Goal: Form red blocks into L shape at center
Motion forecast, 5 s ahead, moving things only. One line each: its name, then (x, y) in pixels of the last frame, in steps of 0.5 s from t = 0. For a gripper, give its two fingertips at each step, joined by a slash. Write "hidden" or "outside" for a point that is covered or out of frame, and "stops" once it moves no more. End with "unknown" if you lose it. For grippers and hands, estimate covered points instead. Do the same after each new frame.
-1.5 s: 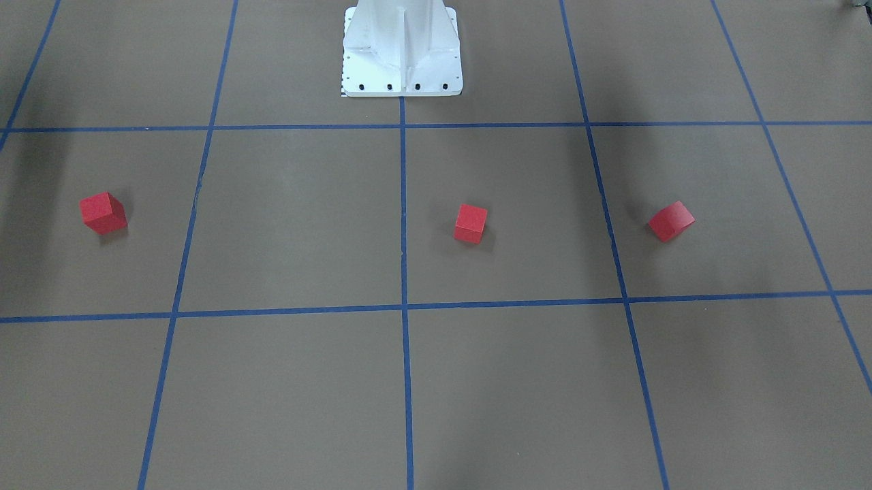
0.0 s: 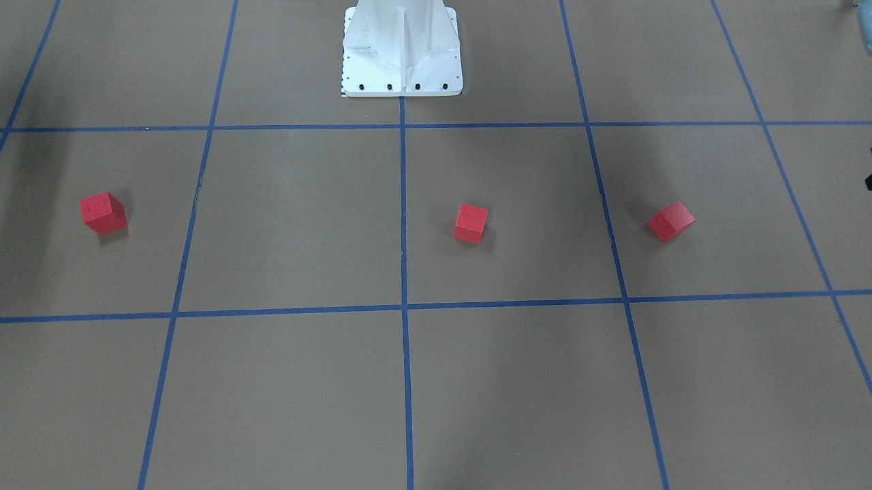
red block: (470, 225) (470, 225) (470, 225) (470, 225) (470, 225) (470, 225) (469, 224) (457, 220) (445, 215) (432, 219) (418, 241)
robot's left gripper: outside/(853, 192) (770, 233)/(713, 220) (636, 222)/(587, 225) (534, 199)/(485, 201) (504, 203)/(457, 194) (491, 228)/(446, 216) (490, 229)/(447, 218) (489, 229)/(453, 220) (477, 209)/(450, 203) (440, 223)/(410, 219) (420, 257)/(392, 254)

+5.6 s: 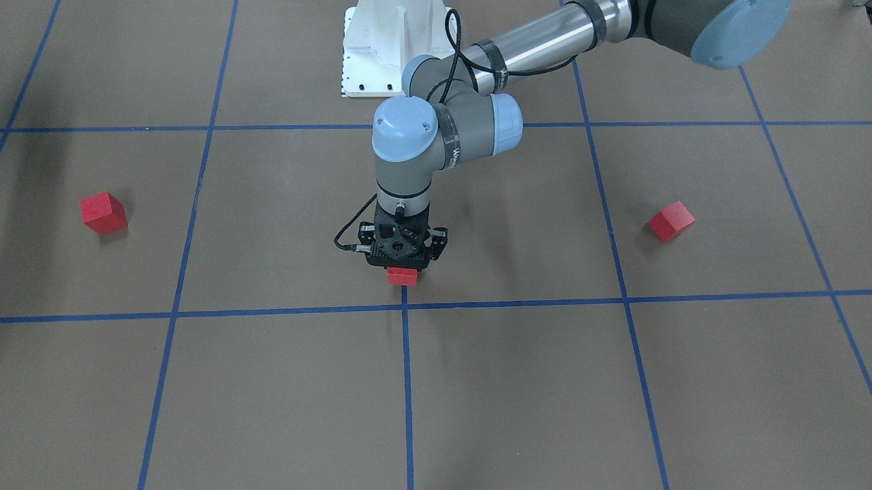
robot's left gripper: (417, 269)/(388, 267) (417, 270)/(389, 268) (419, 271)/(391, 269) (427, 273)/(378, 270) (448, 284)/(391, 281) (472, 276)/(410, 273) (478, 276)/(417, 272) (481, 276)/(421, 273) stops
robot's right gripper: outside outside outside outside outside (29, 211)/outside (94, 203)/(43, 220) (116, 198)/(67, 215) (123, 200)/(75, 215) (123, 200)/(80, 214) (127, 197)/(99, 207)

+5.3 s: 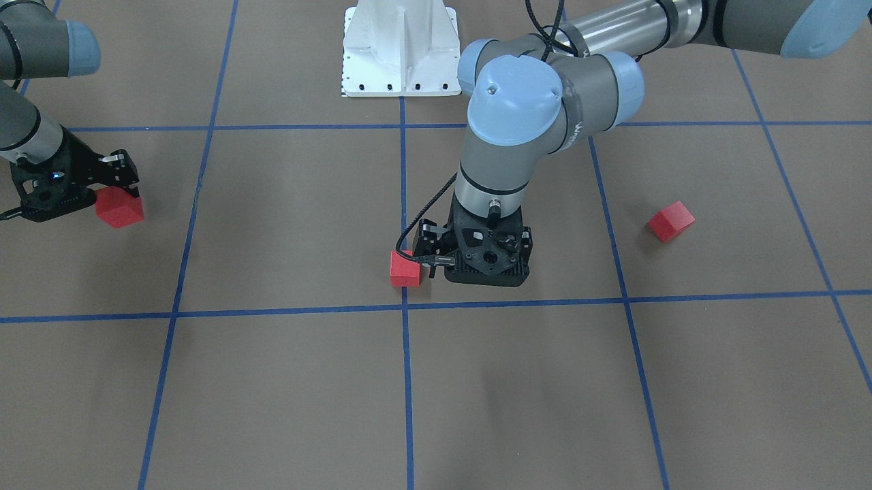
red block: (119, 206) (241, 193) (334, 187) (366, 197) (397, 206) (412, 215) (406, 225) (403, 233) (402, 237) stops
robot's left gripper: (516, 284)/(458, 277) (651, 296)/(591, 284) (704, 298)/(644, 285) stops
robot's right gripper: (164, 194)/(133, 203) (289, 174)/(259, 180) (388, 177)/(361, 180) (425, 189)/(399, 191) (425, 200)/(399, 202) (425, 205)/(399, 206) (419, 216)/(393, 217) (414, 224)/(387, 225) (415, 228)/(388, 228) stops

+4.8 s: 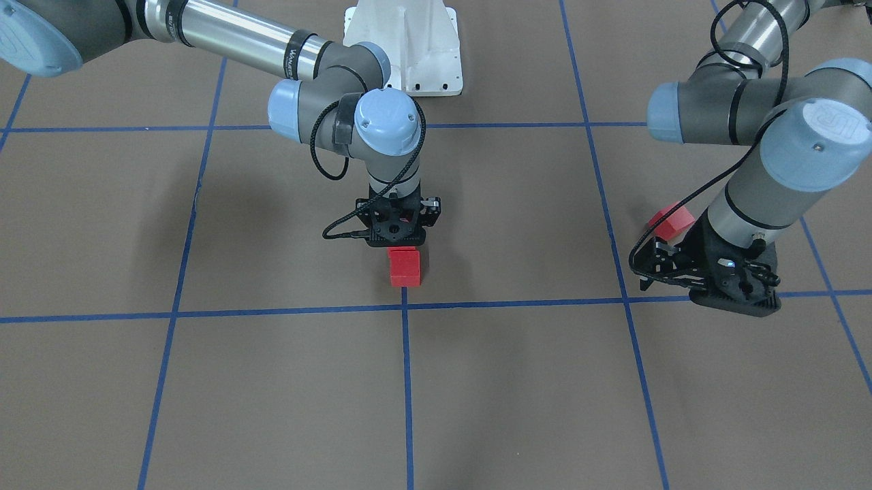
robot's left gripper: (704, 298)/(644, 286) (704, 298)/(644, 286) (704, 298)/(644, 286) (704, 298)/(644, 286) (704, 298)/(644, 286) (704, 298)/(644, 286) (704, 298)/(644, 286) (704, 298)/(644, 286) (706, 297)/(647, 285) (735, 262)/(678, 255) (759, 227)/(713, 235)
robot's right gripper: (415, 233)/(388, 233) (418, 233)/(391, 234) (418, 234)/(391, 235) (417, 235)/(390, 237) (416, 236)/(389, 237) (417, 237)/(390, 238) (416, 239)/(389, 240) (422, 238)/(381, 240) (428, 239)/(380, 242) (416, 239)/(363, 242) (368, 248)/(310, 248)

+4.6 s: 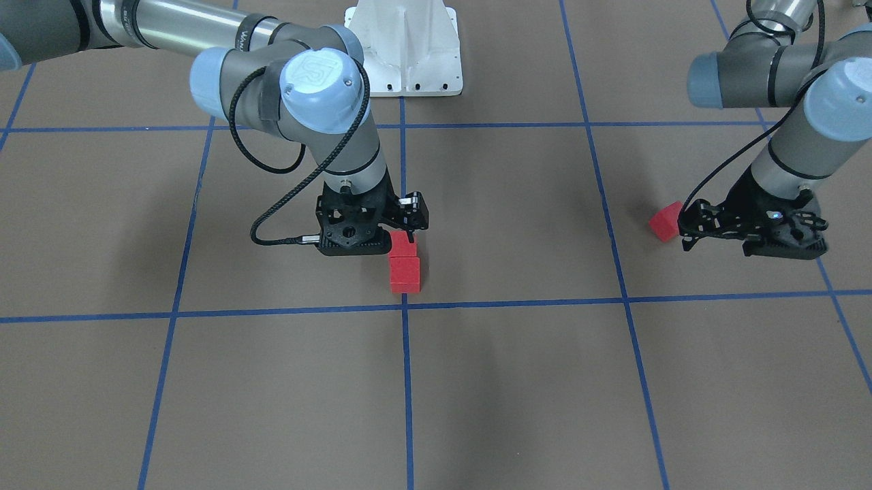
red block: (670, 222) (670, 222) (670, 222) (670, 222) (670, 222) (670, 222) (671, 222) (672, 222) (660, 216) (624, 226) (570, 248)
robot's left gripper: (744, 249)/(688, 245) (754, 224)/(711, 236) (709, 220)/(672, 236) (699, 217)/(662, 233) (698, 216)/(662, 232) (696, 217)/(660, 233) (697, 218)/(660, 234) (692, 218)/(658, 233) (678, 222)/(656, 232) (650, 219)/(629, 231) (586, 242)/(567, 262)
robot's right gripper: (406, 238)/(350, 240) (355, 254)/(296, 253) (331, 264)/(273, 262) (322, 269)/(264, 266) (317, 272)/(259, 269) (312, 273)/(254, 269) (311, 272)/(254, 268) (312, 273)/(255, 269) (313, 273)/(256, 269) (310, 274)/(253, 270) (275, 291)/(217, 293)

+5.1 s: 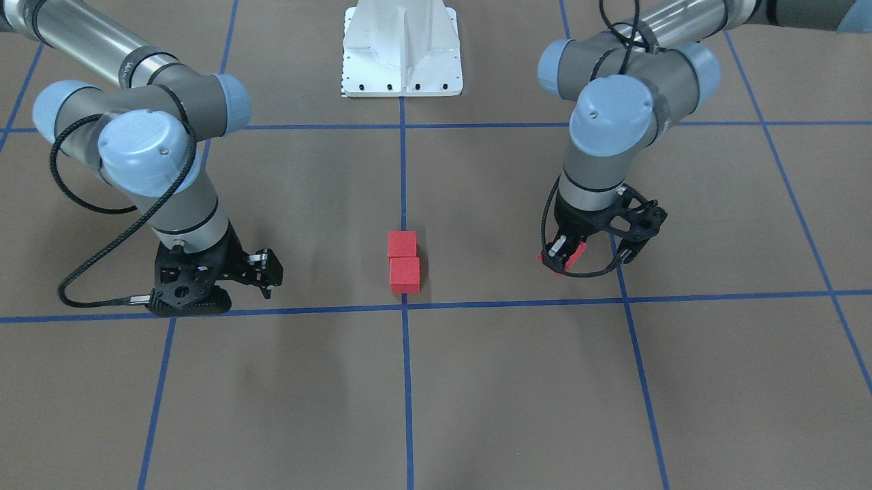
red block: (564, 250) (508, 275) (471, 285) (453, 289) (447, 284) (442, 277) (439, 273) stops
robot's left gripper: (577, 247)/(559, 268) (510, 279)/(498, 306) (480, 273)/(474, 300) (461, 280)/(459, 307) (455, 277)/(453, 303) (454, 270)/(452, 297) (445, 259)/(443, 286) stops
robot's right gripper: (268, 293)/(209, 296) (197, 304)/(135, 311) (135, 304)/(70, 315) (109, 302)/(44, 315) stops

